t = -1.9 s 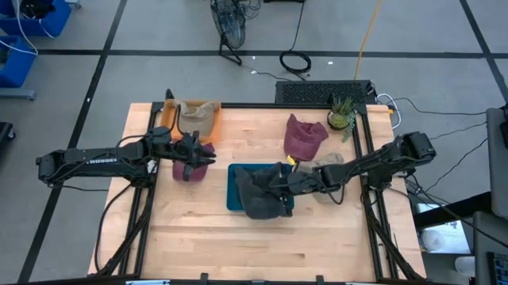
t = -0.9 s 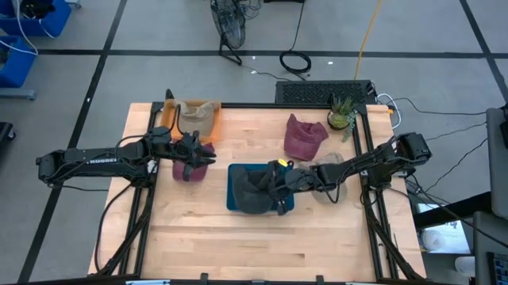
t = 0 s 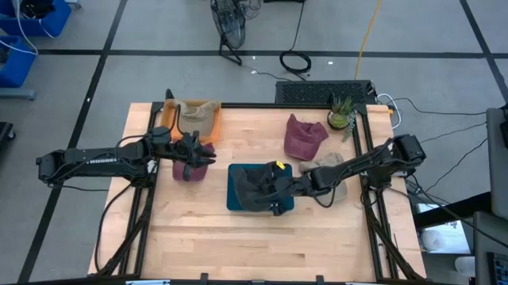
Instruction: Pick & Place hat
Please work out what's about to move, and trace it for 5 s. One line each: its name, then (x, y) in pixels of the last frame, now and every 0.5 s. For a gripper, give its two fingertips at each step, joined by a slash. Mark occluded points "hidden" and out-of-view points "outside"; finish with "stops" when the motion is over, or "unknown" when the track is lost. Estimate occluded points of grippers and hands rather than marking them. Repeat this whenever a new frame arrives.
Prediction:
robot's right gripper: (256, 188)/(256, 187) (253, 186)/(253, 180) (254, 188)/(254, 180) (262, 183)/(263, 177) (256, 193)/(256, 185) (248, 197)/(249, 190) (251, 193)/(253, 187) (253, 194)/(254, 187) (248, 197)/(248, 190) (256, 179)/(258, 170) (288, 163)/(290, 158)

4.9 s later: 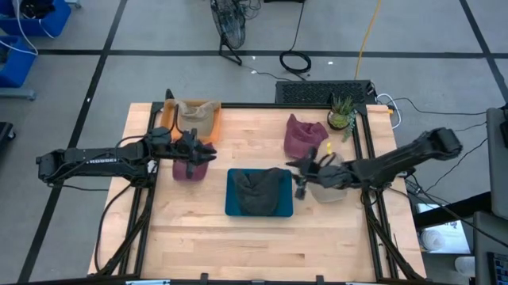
beige cap: (325, 177) (325, 177) (325, 177) (325, 177) (325, 177) (325, 177) (323, 180) (315, 180) (287, 166) (258, 145) (253, 132)
robot's left gripper: (217, 153)/(217, 157) (215, 135)/(216, 140) (208, 115)/(209, 119) (214, 129)/(214, 134) (216, 136)/(217, 141) (217, 141)/(218, 145) (218, 145)/(218, 150) (218, 148)/(218, 152) (218, 151)/(218, 155) (219, 159)/(218, 165) (233, 165)/(234, 169)
robot's right gripper: (282, 169)/(284, 163) (291, 153)/(293, 148) (312, 163)/(314, 158) (328, 177)/(331, 167) (326, 176)/(329, 164) (324, 178)/(326, 170) (326, 181)/(326, 180) (318, 184)/(318, 184) (295, 162)/(295, 161) (264, 143)/(264, 142) (260, 132)/(260, 132)

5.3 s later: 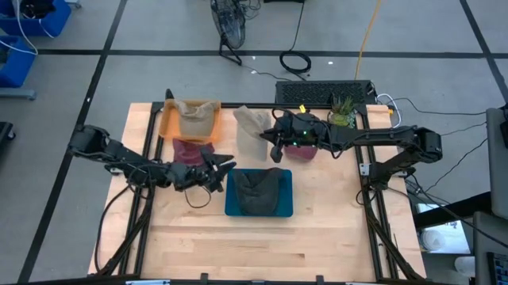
beige cap: (252, 133) (249, 135) (250, 136) (250, 136) (238, 128) (222, 120) (208, 118) (191, 115) (194, 116) stops
robot's left gripper: (234, 156)/(236, 162) (235, 150)/(238, 159) (246, 151)/(248, 157) (243, 149)/(244, 149) (230, 138)/(230, 139) (208, 128)/(208, 128) (191, 127)/(191, 128) (183, 120)/(183, 121) (186, 119)/(186, 120) (186, 119)/(186, 119) (184, 121)/(189, 125)
robot's right gripper: (260, 132)/(260, 132) (256, 133)/(256, 133) (255, 135)/(255, 135) (255, 137)/(255, 136) (255, 144)/(256, 140) (261, 160)/(262, 154) (275, 156)/(275, 150) (281, 153)/(282, 147) stops

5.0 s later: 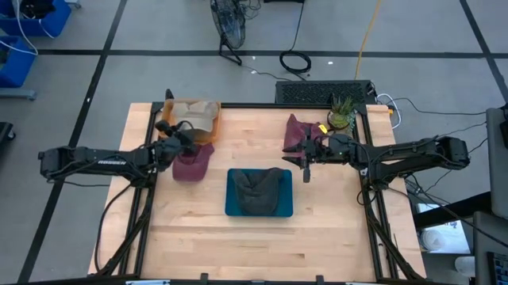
robot's left gripper: (184, 121)/(189, 125) (190, 123)/(199, 130) (204, 130)/(211, 138) (189, 130)/(195, 132) (178, 127)/(184, 128) (188, 122)/(192, 123) (195, 123)/(200, 124) (193, 126)/(198, 128) (199, 121)/(203, 123) (214, 139)/(215, 144) (203, 138)/(206, 143)

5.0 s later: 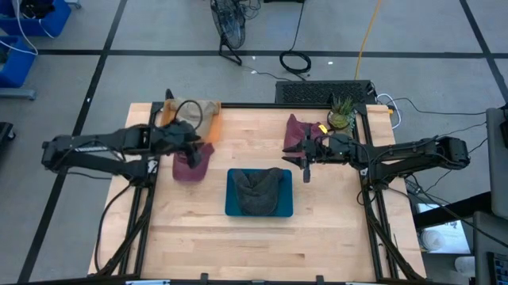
maroon cap: (192, 161) (192, 161) (192, 161) (192, 161) (192, 161) (192, 161) (190, 160) (191, 150) (193, 116) stops
robot's left gripper: (203, 138)/(206, 143) (189, 153)/(191, 158) (187, 154)/(190, 165) (185, 155)/(188, 164) (185, 159)/(188, 165) (186, 158)/(188, 163) (186, 164)/(187, 166) (185, 154)/(185, 155) (189, 121)/(189, 122) stops

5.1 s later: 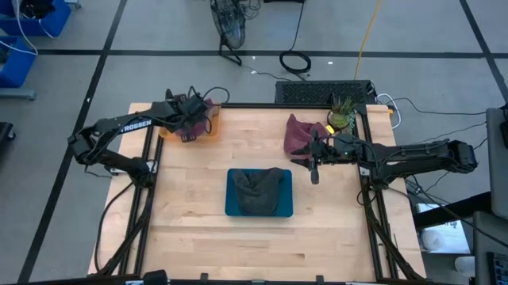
robot's left gripper: (187, 116)/(188, 119) (191, 110)/(193, 117) (188, 109)/(190, 115) (190, 107)/(193, 113) (186, 126)/(192, 130) (189, 119)/(195, 123) (190, 122)/(196, 125) (192, 115)/(197, 118) (199, 115)/(205, 118) (225, 134)/(227, 139) (223, 136)/(223, 143)
robot's right gripper: (290, 157)/(290, 152) (290, 157)/(290, 152) (290, 157)/(290, 152) (290, 157)/(290, 152) (290, 158)/(290, 153) (290, 158)/(290, 153) (289, 159)/(289, 153) (289, 159)/(289, 153) (289, 156)/(290, 150) (293, 150)/(295, 145) (299, 140)/(302, 137)

